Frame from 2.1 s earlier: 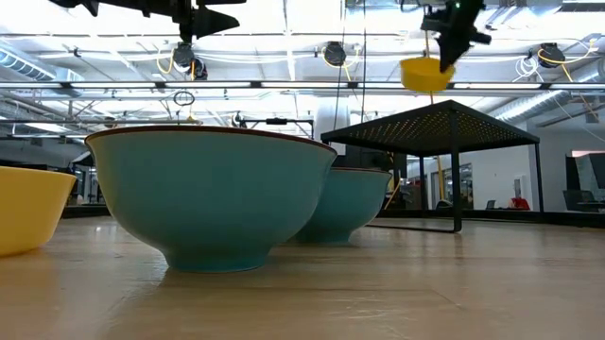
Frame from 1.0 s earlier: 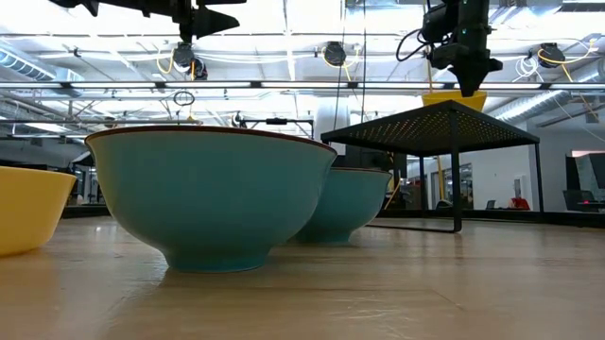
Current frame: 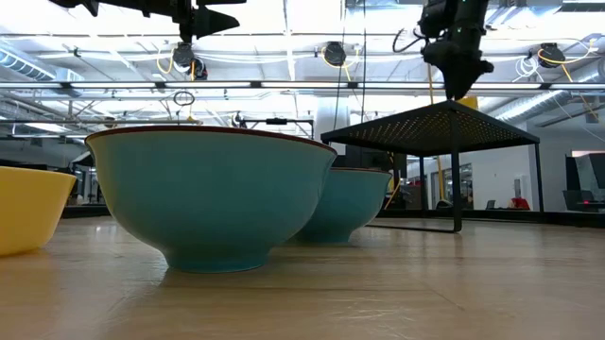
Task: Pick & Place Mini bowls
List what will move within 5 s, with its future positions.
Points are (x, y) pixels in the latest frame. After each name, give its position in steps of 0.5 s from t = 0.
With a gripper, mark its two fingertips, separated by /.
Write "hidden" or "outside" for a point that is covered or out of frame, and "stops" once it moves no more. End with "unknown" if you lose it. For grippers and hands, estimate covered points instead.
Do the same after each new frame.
robot's left gripper: (241, 21)/outside (241, 21)/outside (241, 21)/outside (241, 21)/outside (241, 21)/outside (241, 21)/outside (241, 21)/outside (245, 35)/outside (255, 50)/(255, 8) (193, 64)/(201, 7) (3, 144)/outside
robot's right gripper: (449, 100)/(456, 102) (453, 92)/(456, 94) (454, 126)/(454, 126) (445, 111)/(445, 111) (417, 20)/(417, 20) (420, 14)/(420, 14) (423, 11)/(423, 11) (425, 5)/(425, 5) outside stops

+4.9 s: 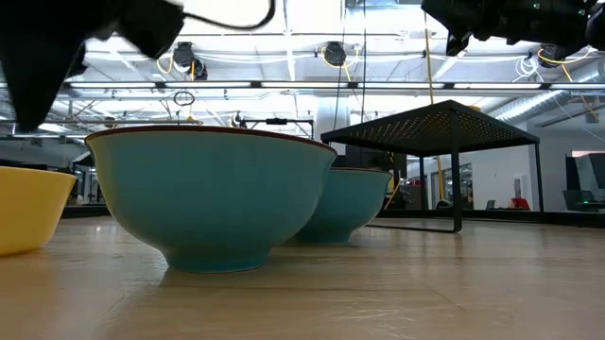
small yellow bowl: (4, 210) (9, 201) (59, 206) (90, 209) (90, 209) (90, 209) (90, 209) (70, 209) (98, 150) (212, 38) (280, 10)
robot's left gripper: (19, 135)/(20, 127) (29, 181)/(27, 200) (132, 160)/(149, 187) (124, 154)/(150, 149) (51, 202)/(84, 208) (2, 200)/(65, 209) (2, 202)/(70, 208) outside (62, 170)/(62, 170) (213, 19)/(213, 19) (252, 22)/(252, 22)

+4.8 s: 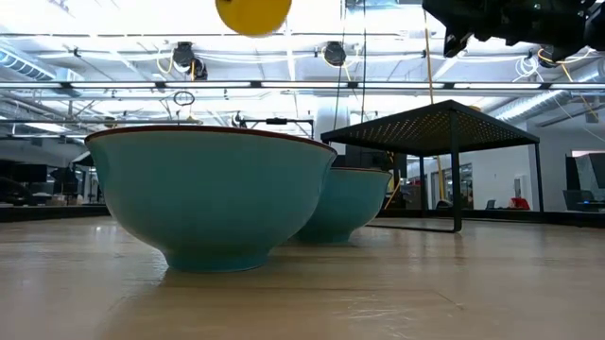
small yellow bowl: (253, 4) (320, 20) (349, 21) (355, 14) (363, 21) (365, 29) (365, 23) (388, 41) (411, 60) (432, 77) (439, 89)
robot's left gripper: outside (302, 14)/(302, 14) (322, 10)/(322, 10) outside (334, 15)/(339, 15) (382, 50)/(389, 44) (338, 31)/(342, 25) (296, 34)/(298, 27) (289, 30)/(287, 21) (287, 39)/(286, 30) (287, 39)/(286, 30)
robot's right gripper: outside (408, 4)/(404, 11) (392, 0)/(397, 8) (377, 26)/(390, 29) (388, 29)/(390, 30) (388, 34)/(388, 34) (379, 8)/(379, 8) (390, 6)/(390, 6) (421, 59)/(421, 59) (448, 83)/(448, 83) (455, 100)/(455, 100)

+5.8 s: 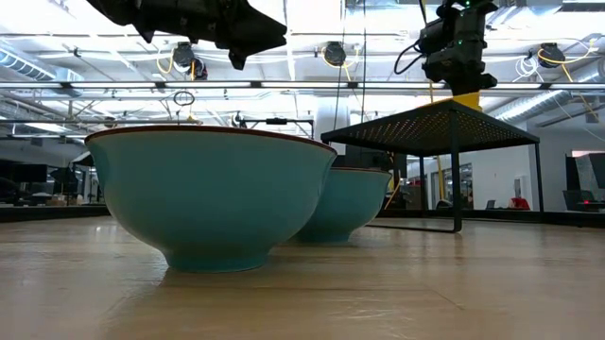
robot's left gripper: (287, 39)/(286, 30) (287, 39)/(286, 30) (287, 39)/(286, 30) (287, 39)/(286, 30) (288, 34)/(287, 22) (290, 24)/(287, 13) (259, 89)/(261, 77) (228, 152)/(243, 136) (218, 200)/(238, 190) (222, 209)/(238, 201) (228, 206)/(230, 205)
robot's right gripper: (459, 111)/(461, 112) (469, 103)/(476, 104) (451, 63)/(459, 65) outside/(458, 5) outside outside outside outside stops

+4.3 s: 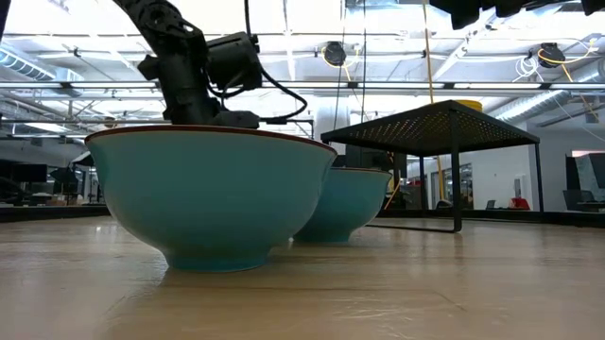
teal ceramic bowl: hidden hidden hidden (286, 82) (302, 33) (333, 9) (363, 52) (379, 84) (388, 95) (395, 97) (402, 99)
robot's left gripper: (216, 213)/(233, 206) (224, 208)/(233, 203) (230, 205)/(231, 204) (249, 144)/(250, 143) (296, 51)/(296, 50) (319, 6)/(319, 5) (348, 72)/(348, 71) (365, 102)/(366, 101) (366, 106)/(367, 106) (373, 104)/(375, 103) (370, 108)/(380, 98)

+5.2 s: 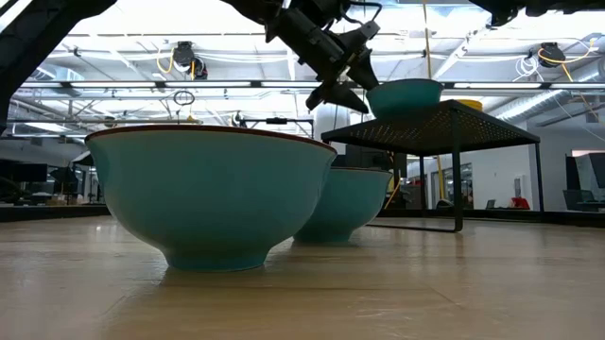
teal bowl with patterned interior: (327, 203) (327, 203) (327, 203) (327, 203) (327, 203) (326, 203) (321, 201) (312, 178) (318, 91) (341, 9) (328, 14)
teal bowl with brown rim: (211, 195) (211, 195) (211, 195) (211, 195) (211, 195) (210, 195) (208, 194) (190, 192) (182, 191) stops
robot's left gripper: (368, 110)/(382, 96) (363, 88)/(377, 71) (334, 67)/(341, 42) (268, 102)/(279, 87) (244, 168)/(265, 160) (248, 191)/(269, 180) (252, 205)/(273, 194) (274, 195)/(275, 194) (301, 78)/(301, 78) outside outside
robot's right gripper: outside outside outside outside outside outside outside outside outside (397, 13)/(398, 19) outside/(390, 10)

